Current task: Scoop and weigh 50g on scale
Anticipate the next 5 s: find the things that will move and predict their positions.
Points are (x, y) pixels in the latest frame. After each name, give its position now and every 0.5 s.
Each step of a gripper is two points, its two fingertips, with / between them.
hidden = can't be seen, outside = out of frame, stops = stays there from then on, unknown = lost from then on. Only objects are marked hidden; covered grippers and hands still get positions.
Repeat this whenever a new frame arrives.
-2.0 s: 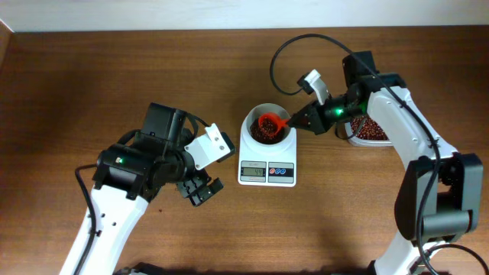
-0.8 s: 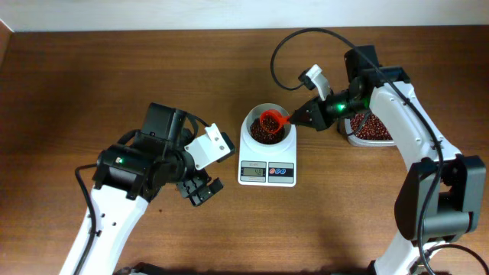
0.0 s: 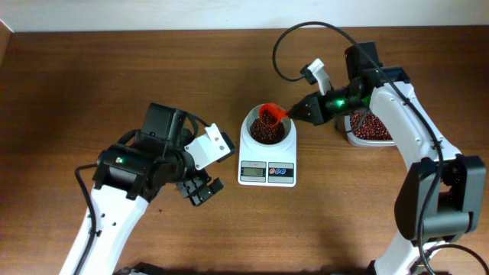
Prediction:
red measuring scoop: (280, 115) (282, 113) (279, 112) (384, 119) (402, 109) (348, 101) (279, 114) (280, 114) (282, 115) (293, 115) (343, 115)
robot's right gripper: (290, 113)/(290, 113) (291, 112)/(291, 112) (289, 111)/(289, 111) (396, 122)/(396, 123) (405, 111)/(405, 111) (349, 100)/(349, 100) (284, 114)/(284, 114) (279, 125)/(279, 125) (282, 117)/(282, 117) (291, 114)/(291, 114) (297, 109)/(297, 109)

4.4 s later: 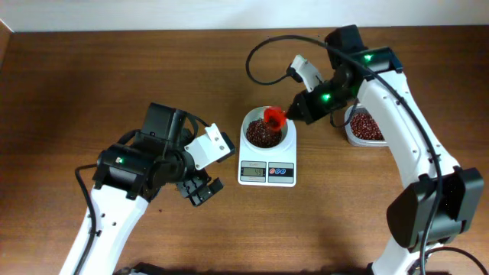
red measuring scoop: (283, 115) (333, 115) (384, 115) (440, 143) (430, 172) (396, 193) (375, 192) (365, 188) (368, 190) (363, 191) (364, 194)
robot's right gripper: (289, 114)/(289, 114) (289, 111)/(290, 111) (402, 113)/(402, 113) (412, 114)/(412, 114) (425, 189)/(426, 189) (403, 209)/(404, 209) (383, 219)/(384, 219) (367, 194)/(367, 194) (367, 196)/(376, 202) (354, 193)/(379, 218) (331, 173)/(354, 184)

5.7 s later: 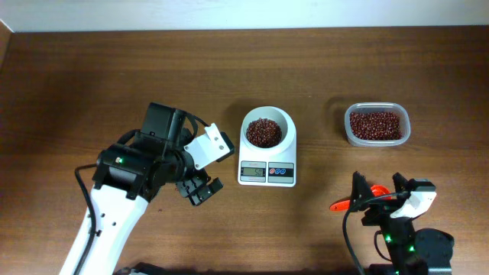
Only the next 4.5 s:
robot's left gripper: (201, 148)/(222, 185) (201, 148)/(222, 185) (201, 148)/(222, 185) (201, 148)/(222, 185) (170, 140)/(206, 170) (136, 160)/(180, 165) (139, 166)/(179, 168) (145, 166)/(185, 170) stops

